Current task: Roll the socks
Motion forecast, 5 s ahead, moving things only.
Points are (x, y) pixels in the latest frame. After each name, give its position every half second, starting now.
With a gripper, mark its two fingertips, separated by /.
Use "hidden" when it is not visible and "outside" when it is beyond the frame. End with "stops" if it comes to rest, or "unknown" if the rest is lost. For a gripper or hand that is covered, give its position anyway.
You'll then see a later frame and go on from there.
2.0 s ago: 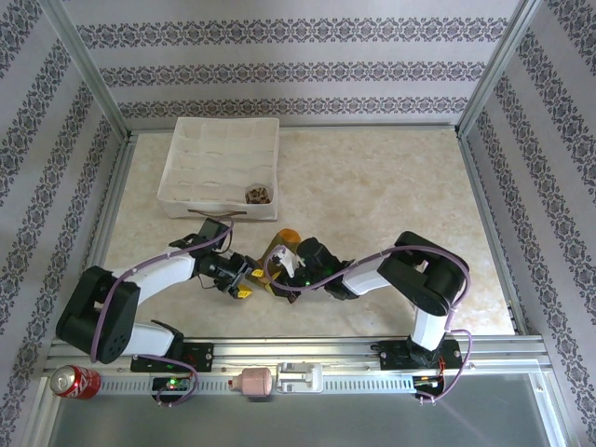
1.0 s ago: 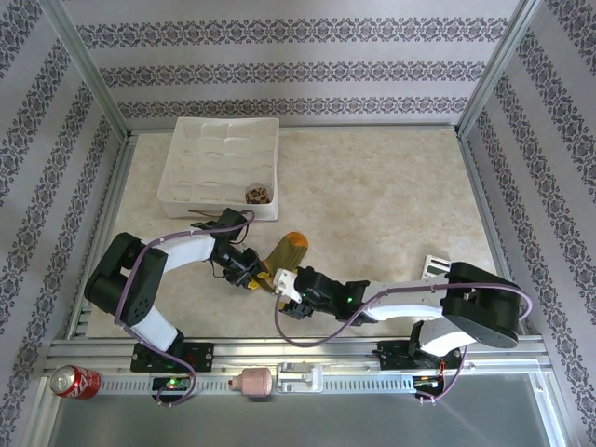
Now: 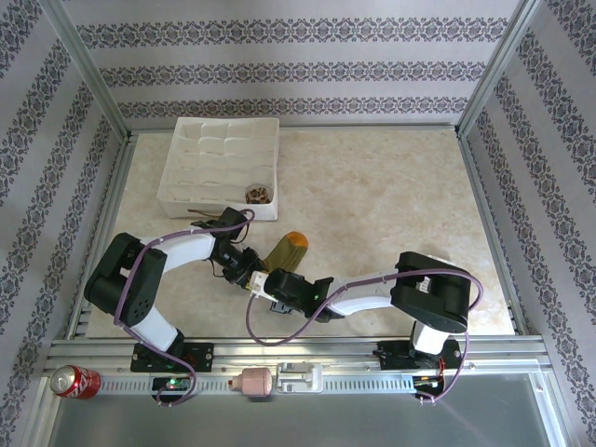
olive and orange socks: (280, 261) (278, 259) (280, 260) (280, 262) (278, 268) (280, 265) (281, 262) (285, 262) (289, 264) (292, 269) (294, 270)
robot's left gripper: (258, 285)/(265, 279) (250, 287)/(265, 268) (258, 282)/(268, 269) (262, 279)/(263, 277) (255, 285)/(257, 283) (256, 285)/(258, 283) (244, 283)/(260, 265) (252, 276)/(265, 261) (265, 276)/(276, 266) (276, 273)/(277, 272) (275, 276)/(277, 275)
robot's right gripper: (273, 286)/(273, 285) (277, 286)/(278, 286) (276, 285)/(276, 284) (273, 285)/(278, 278) (269, 306)/(276, 282) (264, 291)/(266, 281) (276, 282)/(276, 282) (280, 280)/(280, 279) (281, 278)/(281, 278) (285, 285)/(295, 272) (277, 290)/(287, 271)

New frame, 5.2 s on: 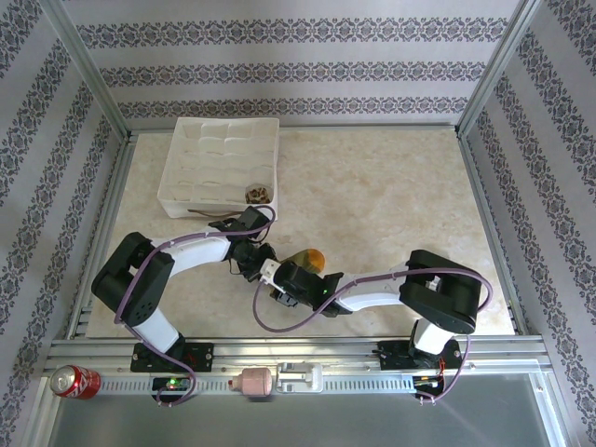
olive and orange socks: (295, 270) (299, 266) (302, 266) (302, 270) (284, 274) (277, 283) (280, 283) (283, 282) stops
robot's left gripper: (274, 276)/(277, 274) (263, 279)/(281, 267) (272, 272)/(289, 260) (288, 273)/(294, 270) (257, 277)/(259, 275) (260, 289)/(263, 287) (262, 288)/(265, 287) (262, 288)/(265, 286) (259, 275)/(283, 261) (274, 280)/(287, 270) (281, 282)/(287, 279)
robot's right gripper: (276, 287)/(284, 272) (286, 278)/(286, 278) (293, 277)/(294, 277) (293, 278)/(294, 278) (262, 285)/(268, 274) (277, 306)/(290, 286) (266, 298)/(281, 283) (269, 292)/(269, 292) (283, 290)/(284, 290) (289, 291)/(290, 291) (291, 290)/(291, 290)

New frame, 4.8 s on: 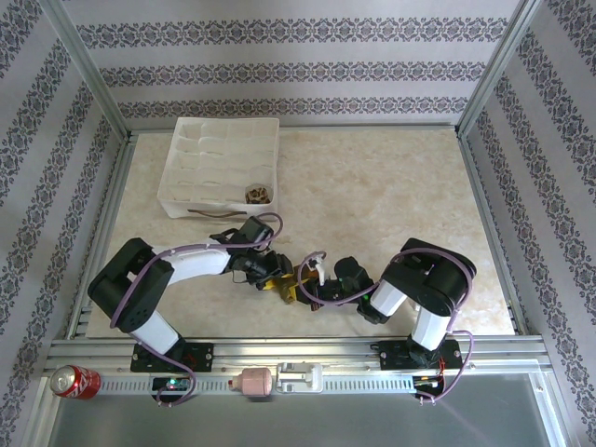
olive and orange socks: (292, 284) (279, 279) (274, 286) (269, 288) (269, 287) (270, 282) (274, 282) (279, 281) stops
robot's left gripper: (278, 283)/(291, 276) (267, 277)/(269, 277) (254, 291)/(257, 290) (256, 292)/(259, 290) (256, 291)/(261, 288) (254, 278)/(277, 258) (257, 283)/(271, 268) (267, 288)/(278, 278) (267, 284)/(269, 282) (271, 284)/(275, 281) (273, 283)/(277, 281)
robot's right gripper: (292, 291)/(293, 290) (276, 283)/(277, 282) (269, 305)/(278, 286) (262, 304)/(275, 287) (265, 293)/(265, 292) (273, 288)/(273, 288) (281, 287)/(281, 287) (283, 287)/(283, 287) (281, 283)/(286, 277) (292, 301)/(306, 275) (279, 291)/(286, 277)

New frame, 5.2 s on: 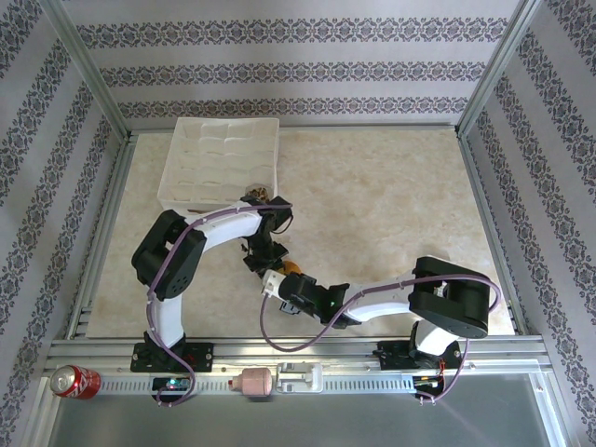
olive and orange socks: (283, 278) (281, 269) (287, 268) (292, 267) (294, 267) (294, 268) (290, 269) (286, 269) stops
robot's left gripper: (272, 282)/(276, 280) (256, 278)/(278, 258) (261, 275)/(277, 256) (279, 270)/(294, 253) (294, 257)/(295, 256) (286, 267)/(288, 264) (281, 270)/(284, 267) (280, 269)/(283, 265) (277, 274)/(287, 261) stops
robot's right gripper: (281, 285)/(282, 282) (283, 276)/(284, 275) (290, 268)/(291, 268) (296, 263)/(297, 263) (299, 260)/(300, 260) (295, 274)/(309, 256) (283, 287)/(294, 263) (290, 275)/(291, 273) stops

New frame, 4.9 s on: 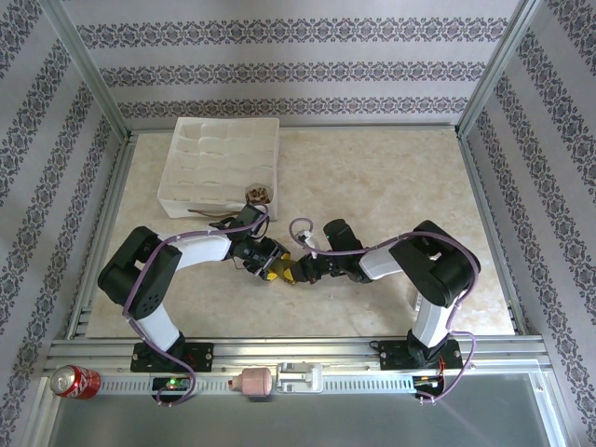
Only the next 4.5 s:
olive and orange socks: (284, 267) (280, 258) (224, 180) (224, 192) (237, 195) (235, 198) stops
robot's left gripper: (278, 273)/(288, 261) (278, 255)/(279, 253) (216, 175)/(219, 170) (218, 186)/(222, 182) (230, 185)/(235, 182) (224, 191)/(230, 190) (213, 187)/(246, 181) (154, 218)/(190, 202) (152, 230)/(186, 222) (165, 226)/(197, 221)
robot's right gripper: (287, 273)/(289, 272) (286, 265)/(297, 258) (306, 206)/(326, 193) (310, 216)/(329, 202) (312, 220)/(330, 206) (313, 221)/(332, 207) (314, 217)/(342, 202) (380, 201)/(419, 199) (377, 221)/(409, 216) (382, 211)/(414, 210)

